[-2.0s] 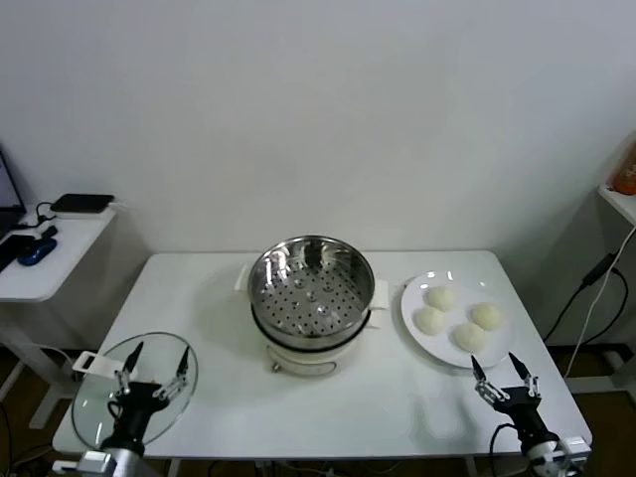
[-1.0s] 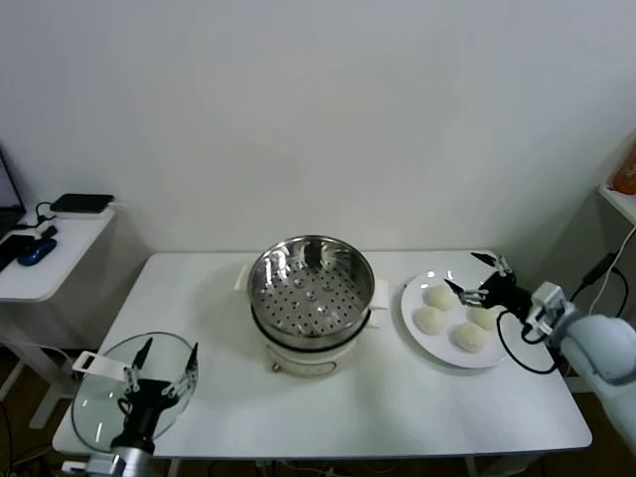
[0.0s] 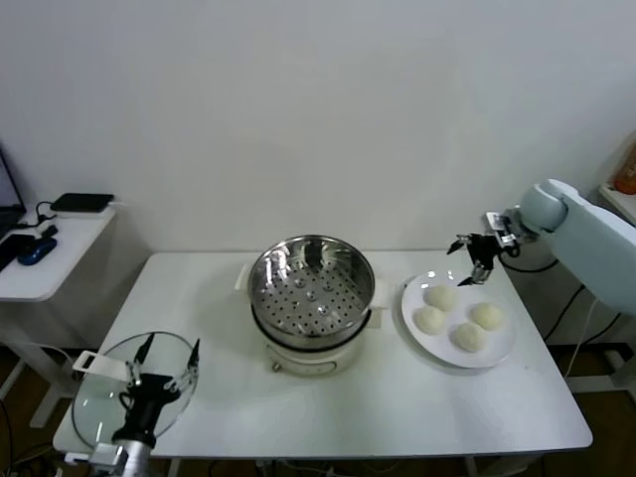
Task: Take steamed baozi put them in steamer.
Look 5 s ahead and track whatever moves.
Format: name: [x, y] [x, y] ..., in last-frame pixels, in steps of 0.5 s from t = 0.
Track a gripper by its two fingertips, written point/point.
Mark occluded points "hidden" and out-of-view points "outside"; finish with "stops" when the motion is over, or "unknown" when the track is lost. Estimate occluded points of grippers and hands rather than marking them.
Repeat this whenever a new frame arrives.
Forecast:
white baozi: [441, 297] [441, 297] [441, 297] [441, 297] [441, 297] [441, 297] [443, 292] [440, 272] [407, 226] [342, 225] [318, 251]
robot's right gripper: [454, 253]/[464, 285] [450, 265]/[462, 295] [443, 277]/[453, 306] [439, 280]/[447, 310] [439, 282]/[447, 312] [440, 285]/[446, 310] [443, 284]/[450, 309] [438, 252]/[450, 275] [388, 201]/[408, 221] [321, 217]/[348, 233] [302, 246]/[330, 255]

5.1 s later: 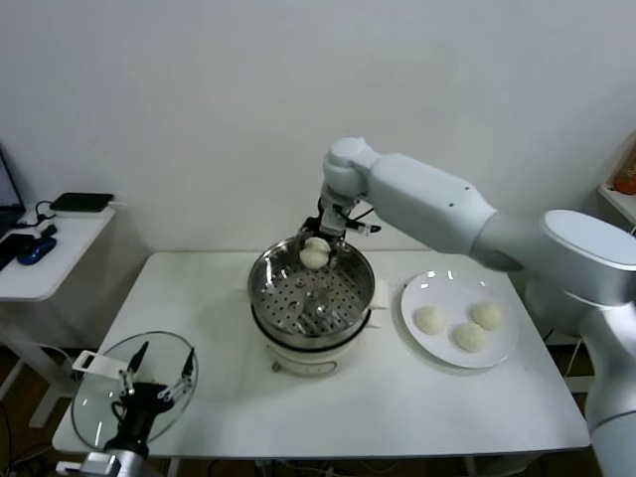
white baozi: [315, 254] [313, 266] stops
robot's right gripper: [301, 247]/[329, 256] [300, 259]/[328, 265] [297, 263]/[329, 270] [302, 249]/[337, 257] [363, 226]/[393, 249] [430, 249]/[443, 281] [439, 285]/[445, 316] [433, 299]/[439, 329] [431, 302]/[435, 332] stops

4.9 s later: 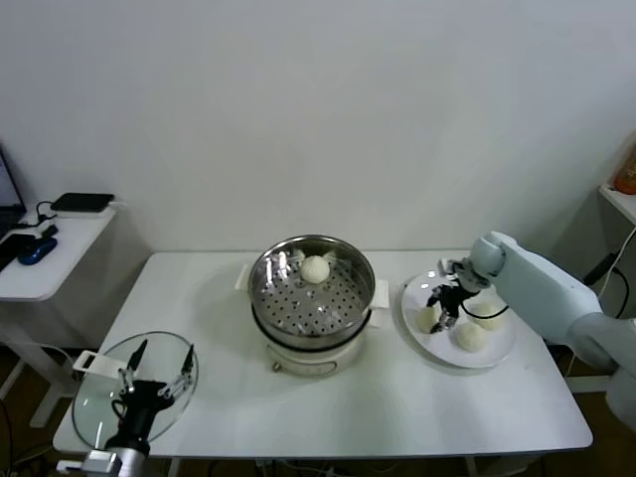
white baozi: [429, 320] [419, 281] [408, 243] [372, 239] [319, 257] [286, 273] [282, 285] [279, 296] stops
robot's left gripper: [146, 335]/[192, 339] [146, 335]/[191, 339] [151, 332]/[196, 337] [152, 325]/[197, 330] [152, 320]/[198, 326] [152, 323]/[197, 329] [152, 325]/[197, 331] [152, 326]/[198, 331] [153, 325]/[198, 331] stops
robot's right gripper: [429, 307]/[432, 331] [434, 288]/[439, 312] [417, 231]/[422, 256] [354, 208]/[358, 234] [297, 242]/[302, 267] [282, 266]/[286, 292] [277, 278]/[282, 303] [277, 278]/[282, 309] [286, 266]/[294, 297] [357, 239]/[372, 270] [447, 260]/[466, 291]

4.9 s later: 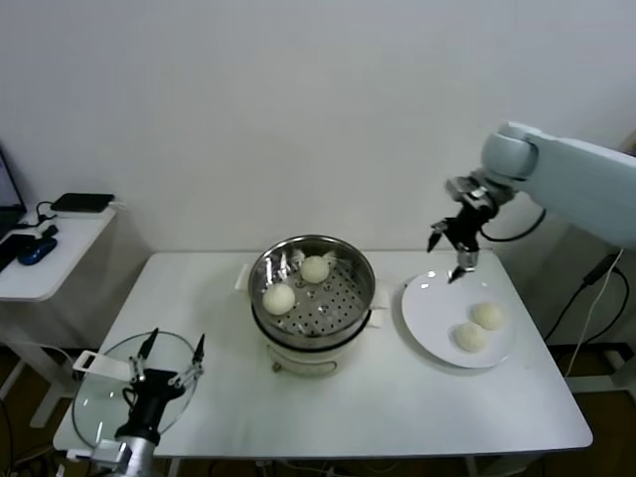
white baozi: [470, 337] [470, 337] [470, 337] [470, 337] [470, 337] [470, 334] [467, 314] [444, 270] [394, 242] [340, 269] [319, 298]
robot's right gripper: [434, 252]/[453, 283] [471, 289]/[489, 321] [470, 310]/[486, 342] [465, 319]/[480, 349] [465, 322]/[480, 352] [465, 324]/[477, 349] [464, 311]/[478, 335] [435, 254]/[459, 274] [380, 232]/[411, 244] [321, 262]/[353, 267] [302, 293]/[335, 294]

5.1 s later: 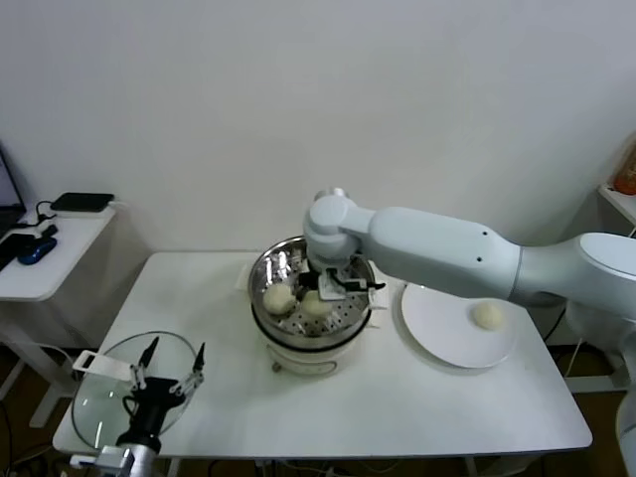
white baozi: [317, 304] [320, 313] stops
robot's left gripper: [158, 332]/[203, 338] [158, 331]/[203, 337] [159, 332]/[204, 337] [159, 331]/[204, 336] [161, 329]/[206, 335] [169, 325]/[214, 331] [174, 323]/[219, 330] [174, 324]/[218, 332] [171, 324]/[215, 331] stops
robot's right gripper: [301, 297]/[333, 298] [304, 309]/[336, 308] [305, 313]/[340, 312] [299, 310]/[339, 308] [317, 292]/[358, 293] [387, 257]/[422, 281] [460, 247]/[472, 280] [490, 274]/[497, 305] [497, 295]/[505, 325] [491, 299]/[498, 329] [488, 300]/[495, 330]

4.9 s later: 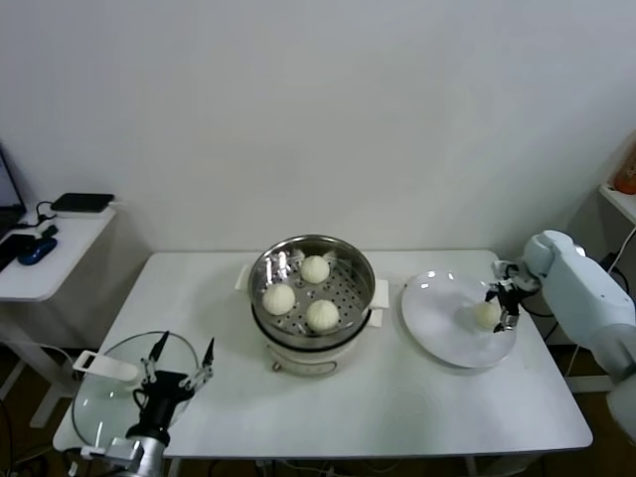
white baozi: [486, 316] [488, 315] [489, 311] [475, 274] [421, 247] [365, 241] [339, 259] [340, 276] [343, 283] stops
robot's right gripper: [488, 301]/[495, 331] [487, 301]/[493, 329] [488, 302]/[494, 327] [481, 270]/[486, 294] [429, 225]/[434, 251] [368, 224]/[373, 250] [337, 248]/[342, 273] [341, 263]/[347, 287] [347, 269]/[353, 293] [345, 266]/[352, 295] [344, 259]/[352, 289]

